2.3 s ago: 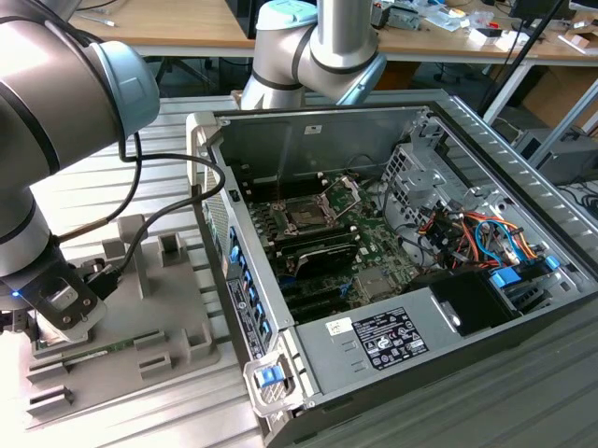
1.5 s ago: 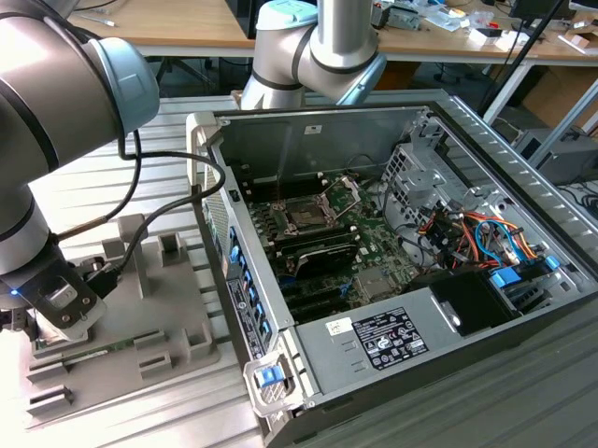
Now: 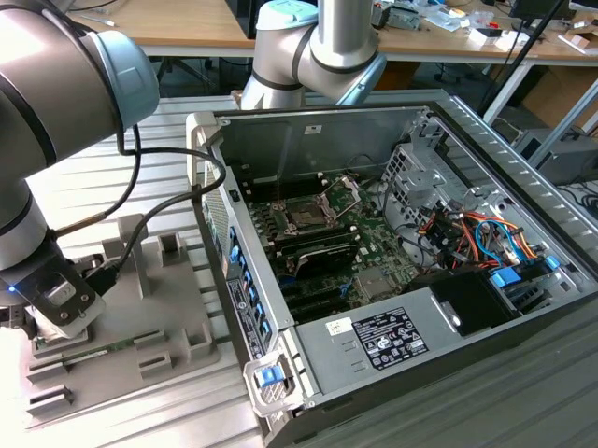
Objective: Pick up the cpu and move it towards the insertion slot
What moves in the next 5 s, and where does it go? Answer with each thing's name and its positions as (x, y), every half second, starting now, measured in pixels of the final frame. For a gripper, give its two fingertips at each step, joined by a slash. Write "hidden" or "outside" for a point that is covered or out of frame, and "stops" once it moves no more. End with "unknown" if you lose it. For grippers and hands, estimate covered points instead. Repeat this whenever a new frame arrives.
cpu chip: (56, 328) (55, 327) (55, 326) (54, 325) (54, 323) (53, 322) (51, 321) (51, 320) stops
gripper: (94, 328)/(56, 342) (94, 327)/(55, 341) (93, 326)/(54, 340) (93, 325)/(54, 340) (92, 324)/(53, 339) (92, 323)/(52, 338) (91, 322)/(51, 337) (91, 321)/(51, 335) stops

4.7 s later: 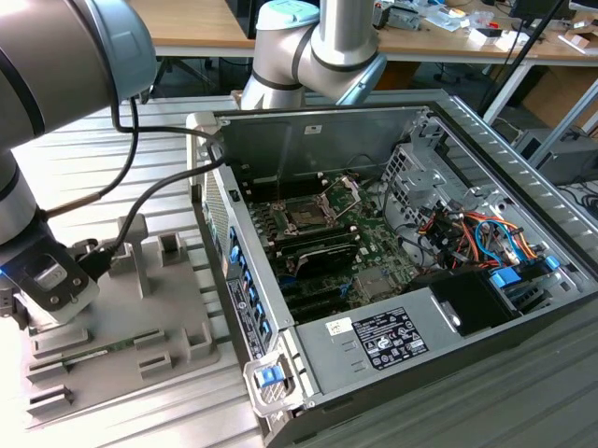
cpu chip: (49, 317) (48, 316) (47, 315) (46, 313) (45, 312) (44, 311) (43, 309) (43, 308) stops
gripper: (89, 318)/(49, 333) (89, 317)/(48, 332) (88, 315)/(47, 330) (87, 314)/(46, 329) (86, 312)/(45, 328) (86, 311)/(44, 326) (85, 310)/(43, 325) (84, 309)/(42, 324) stops

